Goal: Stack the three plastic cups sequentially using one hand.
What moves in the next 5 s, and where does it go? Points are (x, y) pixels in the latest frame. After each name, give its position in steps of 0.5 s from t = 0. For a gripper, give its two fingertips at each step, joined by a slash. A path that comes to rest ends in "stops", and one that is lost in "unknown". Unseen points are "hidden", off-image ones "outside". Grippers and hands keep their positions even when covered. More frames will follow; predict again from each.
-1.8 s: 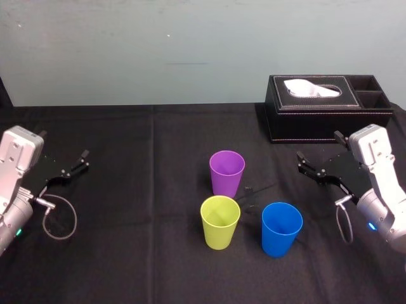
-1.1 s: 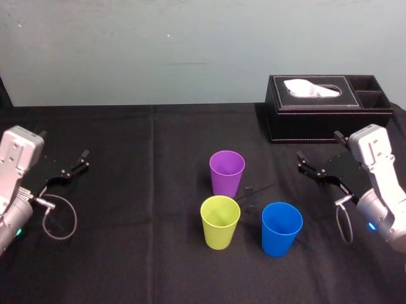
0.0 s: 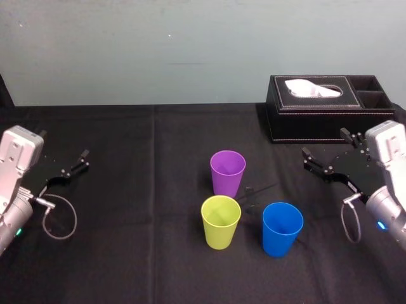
robot's right gripper: (303, 147)/(339, 129) (316, 155)/(351, 134) (316, 191)/(348, 162) (310, 225)/(339, 193) (299, 243)/(326, 211) (290, 251)/(316, 220) (284, 252)/(309, 222) (276, 249)/(301, 219) (270, 244)/(295, 215) (264, 240)/(289, 212) (259, 232)/(284, 205)

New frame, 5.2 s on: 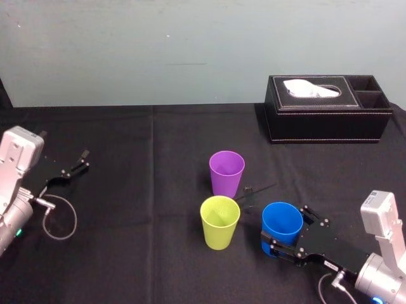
blue plastic cup: (282, 228) (282, 227) (283, 226) (291, 202) (287, 171) (265, 155) (241, 148) (234, 144) (231, 142) (230, 144) (229, 148)
robot's right gripper: (260, 231)/(283, 206) (263, 228)/(281, 208) (263, 228)/(281, 207) (272, 207)/(293, 187) (267, 167)/(289, 147) (241, 152)/(262, 133) (219, 149)/(240, 129) (214, 144)/(235, 124) (212, 142)/(232, 123) (212, 144)/(232, 125) (210, 148)/(230, 129)

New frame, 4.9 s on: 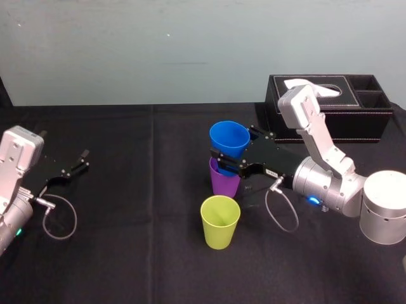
blue plastic cup: (229, 147) (229, 150) (229, 150) (227, 162) (225, 170) stops
robot's right gripper: (210, 147)/(230, 129) (211, 150)/(231, 131) (211, 149)/(231, 131) (209, 152)/(229, 133) (207, 155)/(234, 130) (207, 154)/(234, 130) (217, 150)/(245, 123) (242, 181)/(268, 153) (250, 208)/(274, 179) (244, 229)/(266, 197) (231, 233)/(254, 202)

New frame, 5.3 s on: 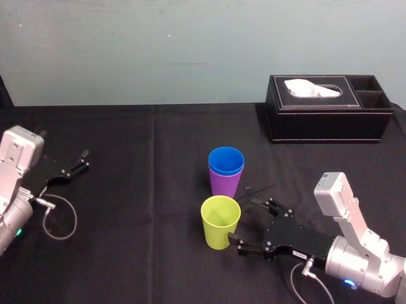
lime green plastic cup: (220, 222) (220, 222) (220, 222) (220, 221) (220, 219) (223, 216) (231, 204) (249, 170) (242, 156) (236, 143) (231, 135)
robot's right gripper: (226, 233)/(249, 202) (216, 234)/(238, 203) (209, 234)/(230, 202) (203, 231)/(224, 200) (205, 227)/(222, 203) (206, 226)/(222, 204) (215, 215)/(233, 192) (231, 178)/(251, 156) (230, 147)/(252, 126) (219, 142)/(240, 122) (214, 141)/(234, 121)

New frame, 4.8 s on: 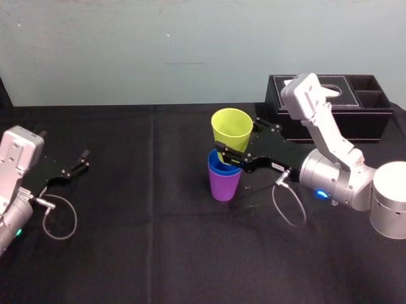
lime green plastic cup: (232, 135) (229, 135) (229, 137) (227, 139) (225, 143) (224, 146) (225, 156) (226, 167) stops
robot's right gripper: (215, 141)/(236, 121) (213, 141)/(234, 121) (213, 143)/(234, 123) (212, 145)/(232, 126) (210, 149)/(229, 130) (209, 153)/(229, 133) (207, 156)/(233, 130) (209, 152)/(237, 126) (257, 139)/(288, 117) (289, 149)/(321, 130) (288, 148)/(320, 129)

